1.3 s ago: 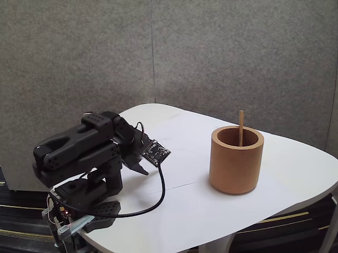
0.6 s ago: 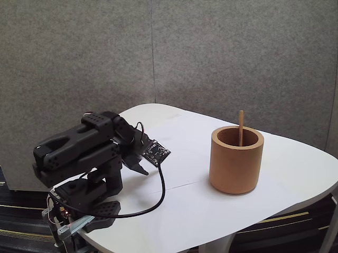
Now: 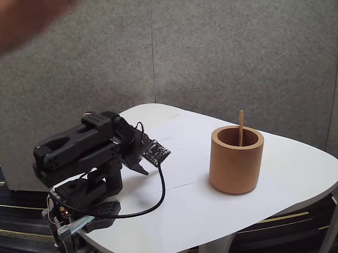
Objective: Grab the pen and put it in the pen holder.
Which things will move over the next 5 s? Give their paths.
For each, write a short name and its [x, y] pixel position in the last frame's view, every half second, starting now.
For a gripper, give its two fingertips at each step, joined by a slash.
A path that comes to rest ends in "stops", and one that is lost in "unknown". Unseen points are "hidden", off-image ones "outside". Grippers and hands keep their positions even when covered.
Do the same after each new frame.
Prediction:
light brown pen: [241, 141] [223, 144] [205, 147] [187, 149] stops

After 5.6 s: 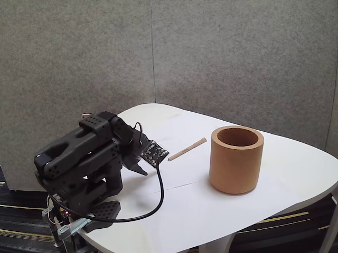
gripper: [146, 176]/[160, 177] [146, 176]/[160, 177] [147, 175]/[161, 176] [163, 148]/[177, 148] [184, 126]/[195, 131] [174, 140]/[181, 148] [178, 152]/[184, 160] [176, 159]/[182, 166] [177, 159]/[183, 166] [179, 159]/[181, 161] [181, 159]/[181, 159]

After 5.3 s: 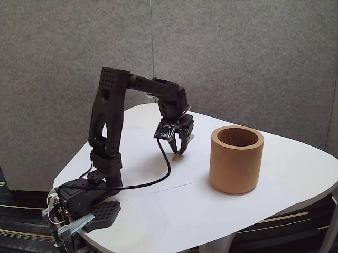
light brown pen: [183, 148] [183, 116] [182, 81] [203, 70] [241, 70] [243, 110] [240, 124] [236, 138] [239, 147] [245, 150] [245, 150]
gripper: [181, 158]/[181, 158] [189, 125]/[189, 125] [189, 82]/[189, 82] [207, 62]/[207, 62] [242, 59]/[242, 59] [246, 96]/[246, 96] [240, 128]/[240, 128] [238, 133]/[238, 133] [239, 133]/[245, 125] [246, 98]/[250, 88] [198, 37]/[200, 28]

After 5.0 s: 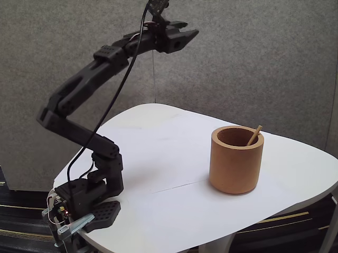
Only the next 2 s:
gripper: [198, 37]/[200, 28] [178, 93]/[184, 88] [149, 171]/[157, 172] [144, 180]/[152, 182] [144, 180]/[152, 182]

